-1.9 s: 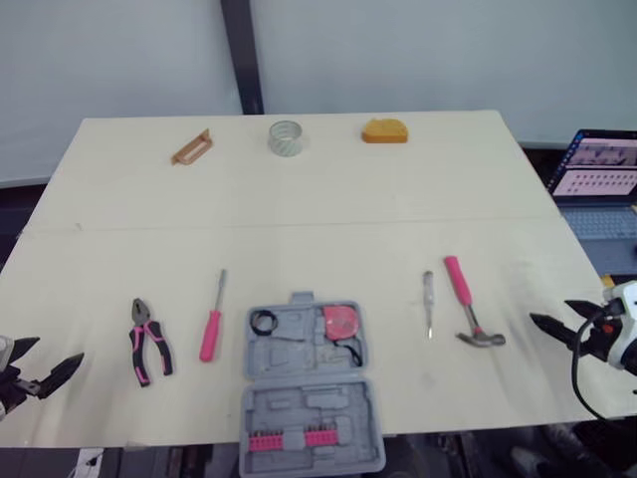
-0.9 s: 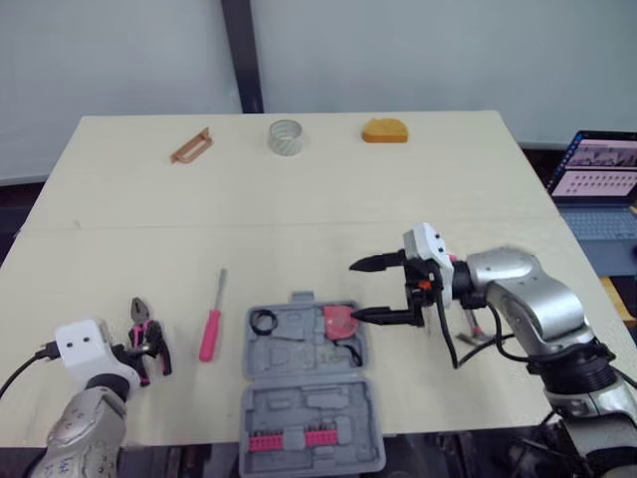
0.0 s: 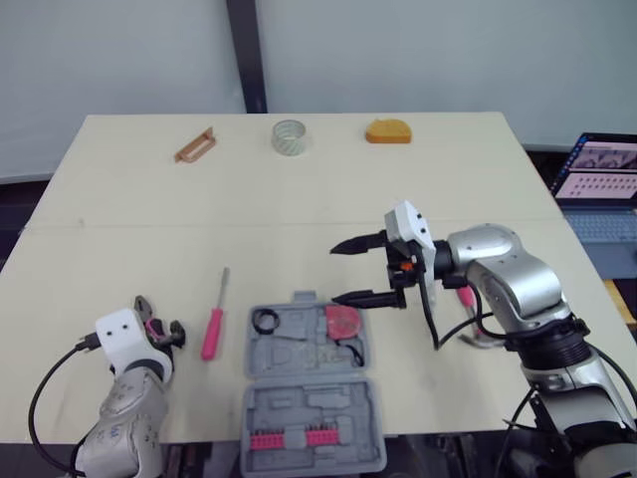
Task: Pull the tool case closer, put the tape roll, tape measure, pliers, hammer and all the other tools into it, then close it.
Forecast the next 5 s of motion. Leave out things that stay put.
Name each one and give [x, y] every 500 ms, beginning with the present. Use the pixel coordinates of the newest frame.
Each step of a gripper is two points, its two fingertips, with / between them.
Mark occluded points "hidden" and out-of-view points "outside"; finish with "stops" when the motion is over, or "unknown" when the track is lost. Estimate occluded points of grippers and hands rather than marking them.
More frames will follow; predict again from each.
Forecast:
pink and black pliers: [150, 340] [150, 340] [149, 337] [170, 276] [228, 265] [268, 286] [278, 289] [281, 291] [292, 312] [291, 326] [290, 340]
clear tester screwdriver: [431, 303] [431, 303] [431, 303] [431, 302] [424, 299] stops
black tape roll: [265, 321] [265, 321] [265, 321] [264, 320] [258, 321] stops
pink tape measure: [342, 322] [342, 322] [342, 322] [342, 321] [336, 320] stops
left gripper: [129, 333]/[176, 324] [135, 332]/[164, 324] [138, 329]/[157, 323] [171, 265]/[188, 272] [236, 253]/[244, 272] [274, 274]/[277, 297] [284, 277]/[286, 302] [274, 277]/[275, 310] [238, 294]/[243, 345] [221, 311]/[226, 363] [205, 327]/[210, 381]
right gripper: [329, 252]/[331, 300] [328, 252]/[330, 300] [326, 246]/[328, 295] [315, 231]/[318, 282] [303, 241]/[306, 291] [295, 258]/[298, 305] [293, 270]/[295, 303] [297, 282]/[298, 298] [311, 303]/[311, 315] [310, 317]/[310, 329] [309, 332]/[309, 343]

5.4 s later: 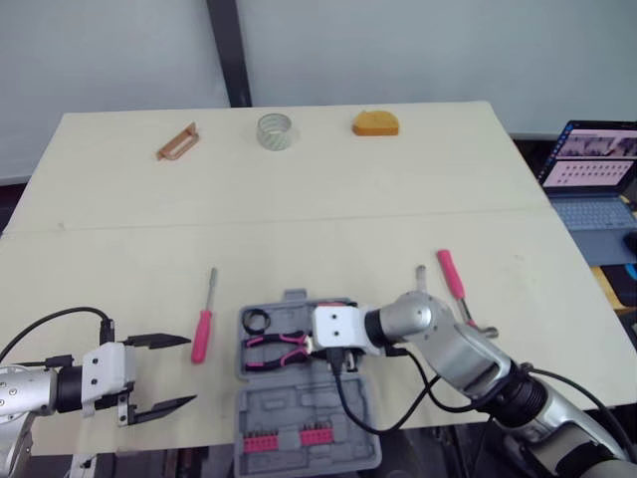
left gripper: [192, 341]/[197, 395] [193, 335]/[200, 388] [193, 331]/[201, 383] [194, 328]/[202, 380] [197, 328]/[206, 380] [198, 327]/[208, 379] [199, 327]/[208, 377] [200, 328]/[209, 378] [189, 318]/[203, 363] [124, 306]/[152, 337] [65, 314]/[105, 336]
right gripper: [308, 344]/[309, 355] [306, 345]/[307, 356] [307, 339]/[308, 363] [299, 313]/[301, 357] [283, 329]/[284, 343] [282, 338]/[283, 343] [282, 341]/[283, 346] [282, 344]/[283, 349] [312, 310]/[310, 325] [432, 287]/[418, 309] [529, 296]/[503, 314]

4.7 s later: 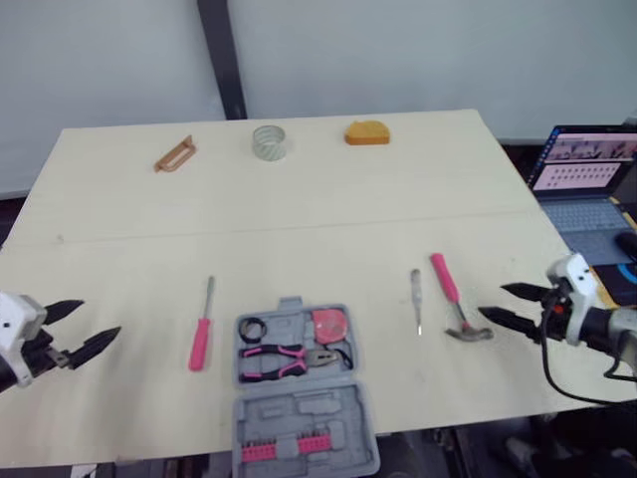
pink and black pliers: [287, 361] [287, 361] [289, 361] [287, 361] [295, 357] [296, 352] [301, 333] [306, 314] stops
grey tool case: [302, 393] [302, 393] [304, 392] [302, 393] [308, 390] [307, 386] [311, 365] [314, 343] [315, 338] stops
clear tester screwdriver: [417, 301] [417, 301] [419, 301] [417, 301] [426, 302] [426, 302] [427, 302] stops
black tape roll: [253, 330] [253, 330] [255, 329] [253, 330] [261, 325] [264, 319] [269, 302] [275, 285] stops
pink tape measure: [329, 326] [329, 326] [331, 325] [329, 325] [337, 324] [340, 320] [342, 303] [347, 288] stops
left gripper: [85, 302]/[121, 327] [53, 322]/[94, 342] [130, 314]/[158, 346] [216, 383]/[219, 388] [238, 396]/[240, 401] [248, 376]/[250, 381] [257, 354]/[259, 357] [264, 333]/[266, 336] [266, 328]/[268, 331] stops
right gripper: [500, 286]/[478, 309] [548, 303]/[520, 318] [494, 285]/[474, 312] [389, 356]/[388, 361] [369, 376]/[369, 381] [363, 371]/[363, 376] [363, 349]/[363, 353] [363, 332]/[363, 335] [363, 328]/[363, 332] stops

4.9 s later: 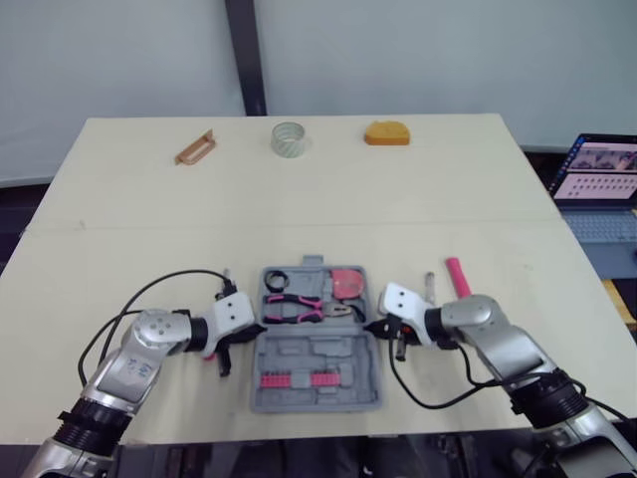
left gripper: [266, 328]/[268, 331] [265, 328]/[267, 331] [171, 317]/[190, 328] [100, 307]/[132, 326] [121, 301]/[152, 321] [142, 295]/[172, 317] [186, 286]/[211, 314] [322, 266]/[327, 317] [347, 260]/[352, 311] stops
right gripper: [362, 327]/[363, 331] [361, 327]/[362, 331] [459, 303]/[444, 313] [534, 283]/[507, 299] [522, 280]/[493, 296] [509, 277]/[480, 292] [491, 276]/[460, 290] [448, 281]/[417, 289] [438, 291]/[405, 298] [431, 295]/[416, 298] [426, 290]/[416, 292]

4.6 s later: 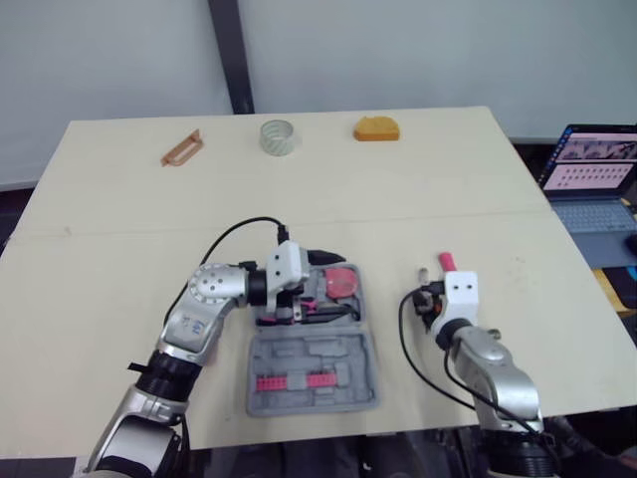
clear tester screwdriver: [425, 300] [422, 299] [418, 299] [419, 299] hidden hidden [421, 298] [413, 296] [413, 296] [407, 290] [377, 282]
left gripper: [346, 259]/[352, 311] [344, 259]/[351, 310] [341, 259]/[350, 309] [325, 260]/[336, 309] [262, 280]/[279, 327] [229, 304]/[247, 351] [274, 277]/[287, 329] [349, 268]/[353, 323] [349, 263]/[353, 317] [341, 266]/[345, 319] [293, 285]/[301, 336]
right gripper: [429, 296]/[419, 298] [425, 288]/[416, 291] [421, 281]/[412, 284] [393, 276]/[385, 281] [338, 289]/[333, 298] [312, 302]/[310, 312] [365, 271]/[356, 282] [423, 281]/[394, 292] [426, 293]/[398, 300] [412, 290]/[404, 295] [380, 279]/[375, 286]

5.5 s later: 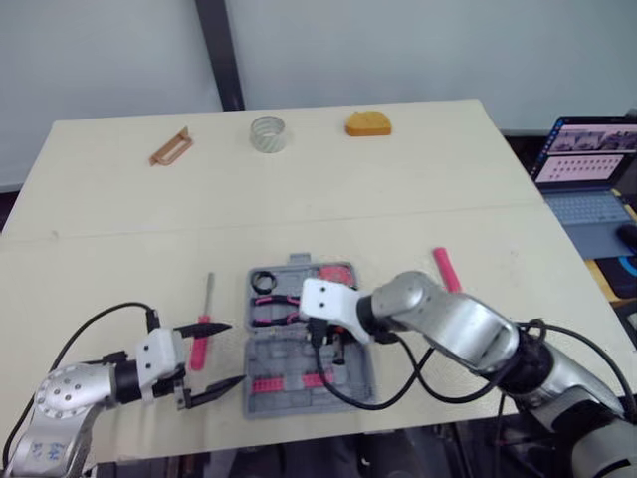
pink and black pliers: [295, 311] [295, 311] [294, 311] [294, 311] [293, 309] [296, 297] stops
grey tool case: [306, 339] [306, 339] [305, 339] [305, 339] [304, 337] [300, 324] stops
clear tester screwdriver: [301, 333] [290, 345] [289, 341] [287, 345] [286, 344] [283, 330] stops
black tape roll: [263, 282] [263, 282] [263, 282] [262, 282] [262, 280] [265, 268] stops
left gripper: [233, 326]/[246, 375] [222, 334]/[237, 382] [219, 326]/[235, 374] [219, 325]/[236, 373] [219, 325]/[236, 372] [219, 324]/[236, 372] [222, 317]/[238, 365] [229, 310]/[243, 359] stops
right gripper: [305, 328]/[304, 336] [295, 341]/[295, 349] [291, 337]/[291, 345] [289, 341]/[289, 349] [288, 340]/[288, 349] [290, 323]/[291, 360] [281, 310]/[280, 340] [283, 319]/[283, 328] [287, 324]/[287, 329] stops

